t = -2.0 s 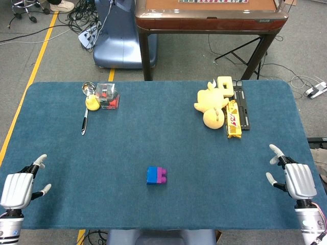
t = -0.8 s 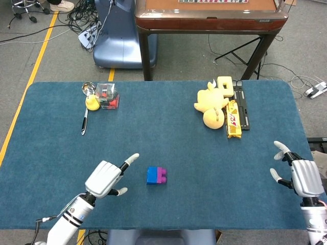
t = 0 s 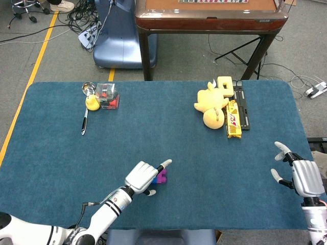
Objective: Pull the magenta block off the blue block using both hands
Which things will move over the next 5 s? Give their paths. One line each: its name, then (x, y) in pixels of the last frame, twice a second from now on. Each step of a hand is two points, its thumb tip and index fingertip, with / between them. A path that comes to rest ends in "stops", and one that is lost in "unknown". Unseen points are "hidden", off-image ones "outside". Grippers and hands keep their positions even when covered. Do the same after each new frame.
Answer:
blue block: (152, 176) (152, 176) (152, 175) (151, 173) (150, 173) (151, 173) (151, 173) (149, 174) (150, 174) (156, 162) (159, 151)
magenta block: (161, 176) (161, 176) (161, 176) (160, 176) (159, 176) (159, 176) (159, 176) (158, 177) (159, 176) (165, 162) (168, 149)
left hand: (155, 191)/(171, 161) (154, 189)/(169, 159) (152, 185)/(166, 155) (148, 181)/(162, 152) (147, 180)/(160, 154) (147, 180)/(158, 159) (146, 180)/(156, 162) (146, 182)/(155, 164) (147, 183)/(154, 164) (155, 172)/(157, 152) (160, 161)/(159, 140)
right hand: (272, 170)/(275, 142) (271, 171)/(274, 144) (270, 171)/(273, 144) (270, 172)/(273, 145) (269, 172)/(272, 145) (269, 173)/(272, 146) (269, 173)/(272, 146) (268, 173)/(271, 146) (262, 169)/(265, 142) (245, 159)/(246, 134) (223, 152)/(223, 128)

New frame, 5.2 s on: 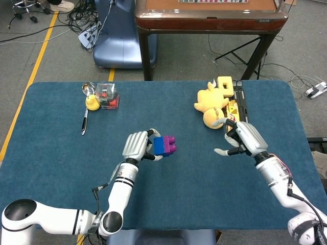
blue block: (160, 146) (158, 141) (159, 140) (159, 139) (159, 139) (159, 139) (159, 139) (159, 140) (159, 140) (159, 141) (158, 143)
magenta block: (169, 144) (168, 138) (168, 136) (169, 136) (169, 136) (169, 136) (168, 136) (168, 137) (168, 138) (169, 138) (175, 139)
left hand: (162, 157)/(159, 136) (162, 151)/(158, 130) (163, 150)/(158, 129) (163, 150)/(159, 128) (163, 150)/(159, 129) (163, 150)/(159, 128) (163, 150)/(158, 129) (163, 150)/(158, 129) (162, 151)/(158, 129) (161, 151)/(157, 130) (158, 153)/(155, 133)
right hand: (215, 150)/(213, 125) (197, 146)/(194, 122) (187, 143)/(184, 117) (177, 144)/(175, 118) (172, 146)/(170, 120) (170, 146)/(168, 121) (168, 146)/(166, 123) (167, 147)/(165, 126) (165, 147)/(164, 127) (167, 148)/(165, 128) (173, 148)/(171, 129)

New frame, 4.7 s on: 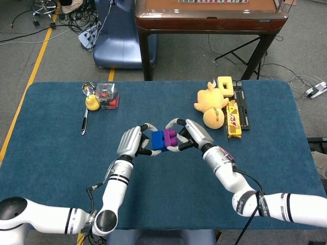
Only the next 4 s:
blue block: (159, 141) (157, 145) (154, 152) (153, 162) (152, 168) (150, 167) stops
magenta block: (170, 138) (179, 139) (190, 144) (198, 151) (200, 157) (198, 162) (196, 166) stops
left hand: (160, 151)/(157, 131) (157, 154)/(153, 134) (152, 162)/(151, 141) (150, 171)/(151, 152) (149, 177)/(151, 158) (146, 177)/(149, 151) (134, 175)/(137, 141) (100, 177)/(100, 142) (77, 179)/(76, 145)
right hand: (168, 148)/(166, 128) (176, 149)/(174, 130) (188, 154)/(185, 135) (197, 161)/(193, 143) (200, 166)/(195, 149) (202, 165)/(196, 140) (212, 163)/(205, 131) (239, 166)/(236, 134) (257, 170)/(256, 138)

